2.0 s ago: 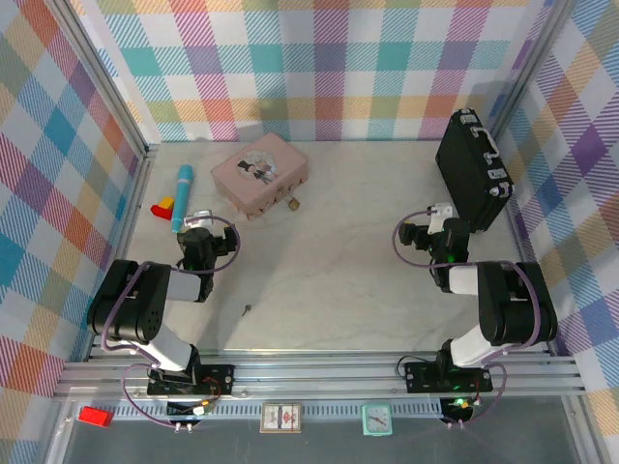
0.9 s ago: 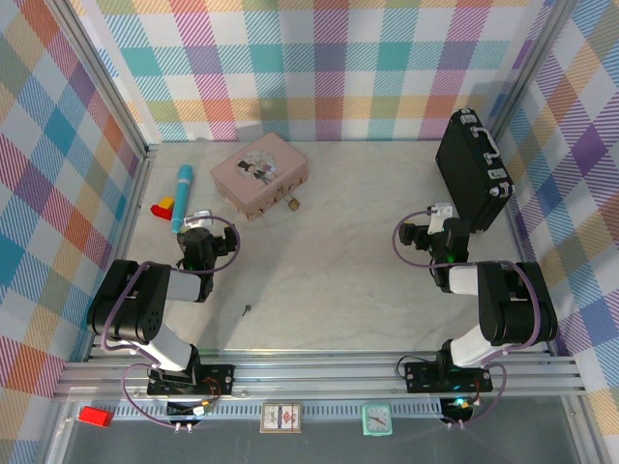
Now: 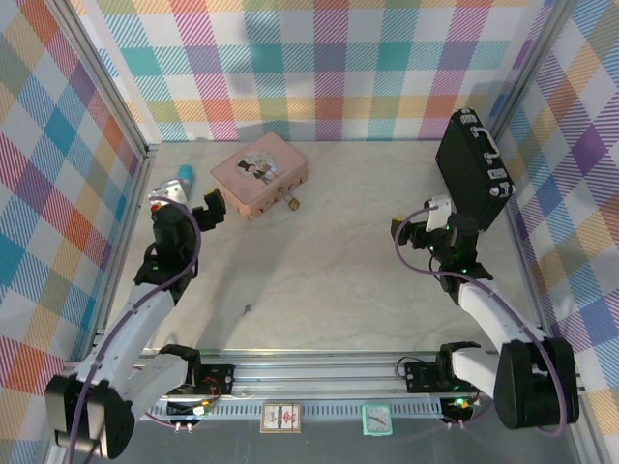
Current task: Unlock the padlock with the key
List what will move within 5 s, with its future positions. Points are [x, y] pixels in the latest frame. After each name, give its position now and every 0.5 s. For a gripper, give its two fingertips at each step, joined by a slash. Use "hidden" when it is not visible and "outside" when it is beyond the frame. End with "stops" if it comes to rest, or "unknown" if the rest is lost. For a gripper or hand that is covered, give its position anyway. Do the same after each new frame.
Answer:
small metal key: [247, 310] [247, 310] [247, 310] [247, 310] hidden [247, 310] [247, 310] [246, 310] [246, 311] hidden [296, 267]
robot's left gripper: [174, 202]/[211, 192] [175, 215]/[209, 201] [153, 238]/[192, 224] [123, 266]/[163, 246] [128, 282]/[162, 259] [129, 282]/[163, 259] [128, 282]/[163, 259] [129, 280]/[163, 258] [129, 281]/[163, 258] [136, 277]/[170, 255] [199, 259]/[229, 245]
robot's right gripper: [397, 218]/[429, 213] [396, 202]/[424, 211] [335, 243]/[363, 245] [263, 293]/[295, 287] [247, 307]/[265, 303] [243, 305]/[253, 303] [245, 307]/[253, 305] [246, 309]/[254, 307] [250, 308]/[251, 308] [266, 294]/[266, 294] [306, 265]/[306, 265]

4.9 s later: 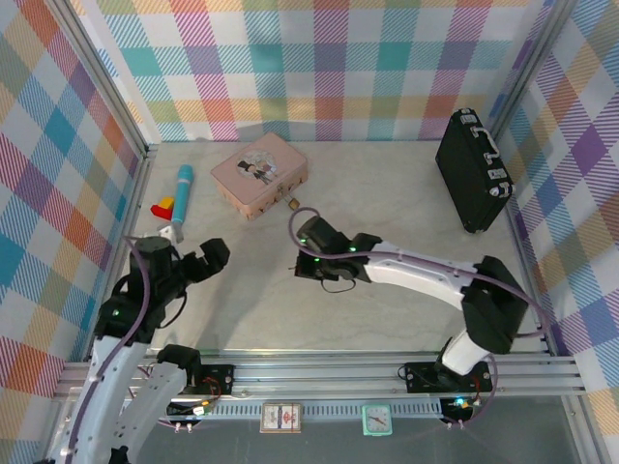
small metal key: [294, 268] [305, 259] [316, 251] [322, 243] [320, 236] [317, 236] [314, 239] [311, 241] [310, 242] [304, 244] [294, 247]
robot's left gripper: [191, 260]/[222, 246] [270, 245]/[290, 238] [305, 235]/[317, 232] [308, 237]/[318, 234] [306, 234]/[316, 231] [305, 233]/[315, 229] [307, 232]/[313, 230] [307, 232]/[311, 230] [308, 232]/[311, 230] [309, 232]/[309, 232] [280, 240]/[280, 240]
robot's right gripper: [301, 268]/[301, 268] [327, 245]/[327, 246] [325, 245]/[325, 245] [324, 244]/[325, 245] [321, 238]/[322, 238] [318, 238]/[318, 238] [314, 242]/[314, 242] [313, 244]/[314, 244] [313, 244]/[314, 244] [314, 244]/[314, 244] [308, 253]/[322, 242]

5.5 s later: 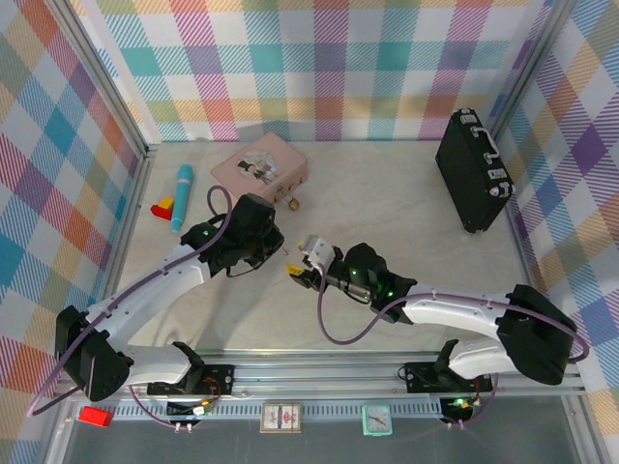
small metal key: [284, 250] [284, 250] [284, 249] [284, 249] [284, 249] [292, 243] [323, 244] [318, 243] [315, 242] stops
robot's left gripper: [277, 241]/[277, 241] [276, 242]/[276, 242] [276, 242]/[276, 241] [277, 242]/[277, 242] [277, 240]/[278, 240] [270, 241]/[280, 230] [248, 220]/[270, 212] [284, 224]/[298, 223] [300, 225]/[309, 224] [312, 232]/[318, 231] [315, 231]/[317, 230]
robot's right gripper: [288, 265]/[298, 247] [284, 259]/[290, 248] [284, 254]/[288, 247] [284, 253]/[288, 247] [284, 250]/[286, 248] [292, 245]/[293, 245] [324, 249]/[324, 249] [318, 249]/[318, 249] [319, 246]/[319, 246] [317, 240]/[317, 240] [317, 239]/[317, 239]

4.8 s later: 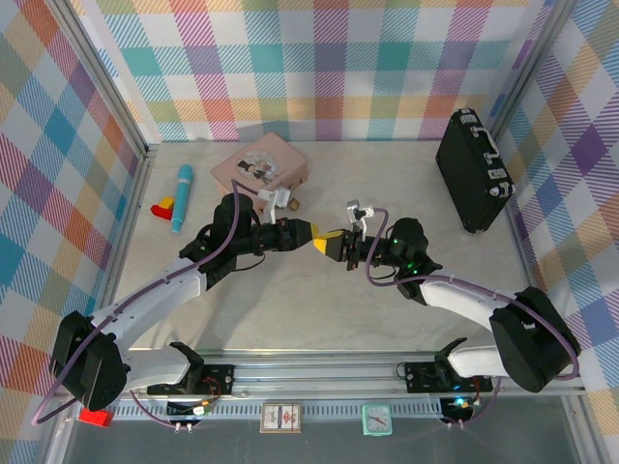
small metal key: [313, 238] [313, 237] [313, 234] [310, 230] [314, 227] [312, 223] [311, 223] stops
robot's left gripper: [314, 231]/[318, 230] [316, 229]/[316, 228] [313, 225]/[313, 225] [309, 225]/[309, 225] [312, 221]/[312, 221] [312, 218]/[312, 218] [311, 218]/[311, 218] [311, 217]/[311, 217] [309, 216]/[309, 216] stops
robot's right gripper: [316, 240]/[316, 240] [317, 238]/[317, 238] [317, 238]/[320, 234] [319, 231]/[322, 232] [319, 225]/[321, 228] [316, 221]/[316, 223] [315, 222]/[315, 224] stops

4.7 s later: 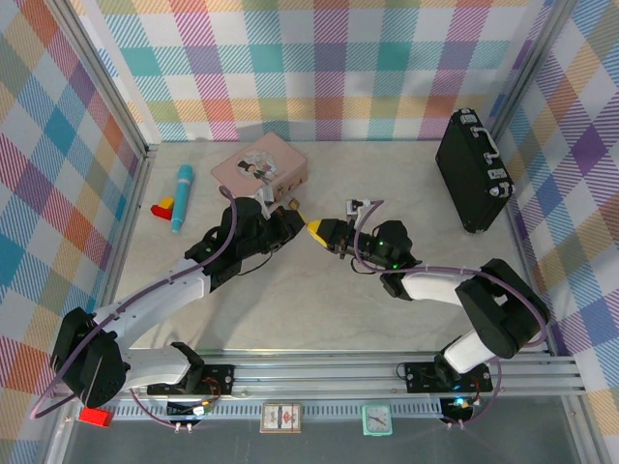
small metal key: [307, 225] [307, 225] [326, 230] [348, 236] [358, 242] [360, 248] [362, 254] [362, 254] [355, 259] [348, 270] [340, 264]
brass padlock: [292, 203] [292, 203] hidden hidden hidden hidden hidden hidden hidden [309, 228] [321, 235]
pink tin case: [260, 175] [260, 175] [260, 175] [260, 175] [260, 175] [260, 175] [260, 175] [260, 175] [268, 182] [282, 189] [296, 197]
robot's left gripper: [305, 219]/[305, 219] [305, 218]/[305, 218] [288, 225]/[303, 215] [280, 224]/[299, 213] [286, 218]/[302, 208] [291, 203]/[303, 192] [289, 202]/[297, 195] [292, 199]/[294, 198] [297, 213]/[298, 212] [308, 226]/[309, 225] [322, 235]/[323, 234]
robot's right gripper: [311, 224]/[311, 225] [311, 224]/[311, 225] [330, 226]/[331, 226] [357, 236]/[358, 237] [363, 248]/[363, 248] [364, 256]/[364, 256] [365, 255]/[365, 256] [364, 256]/[365, 256] [359, 261]/[359, 261] [351, 273]/[351, 273] [343, 265]/[343, 265]

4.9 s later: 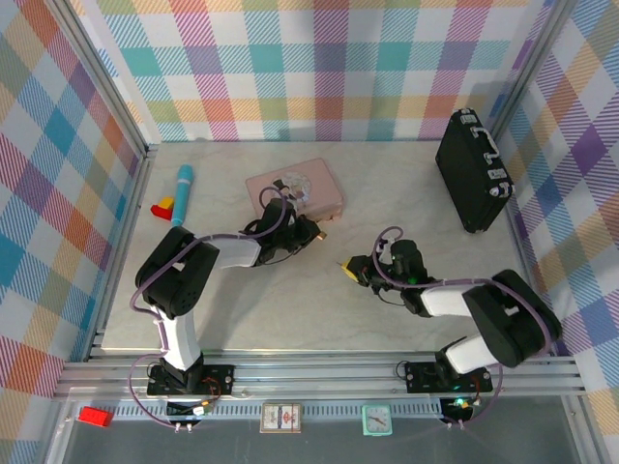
small metal key: [340, 265] [339, 259] [344, 251] stops
brass padlock: [320, 234] [327, 238] [330, 240] [332, 240] stops
pink tin case: [295, 196] [302, 199] [305, 200] [307, 201] stops
robot's left gripper: [319, 233]/[320, 232] [326, 237]/[327, 236] [329, 239]/[330, 238] [331, 240]/[332, 238] stops
robot's right gripper: [344, 265]/[344, 266] [342, 260]/[343, 260] [347, 252]/[347, 252] stops

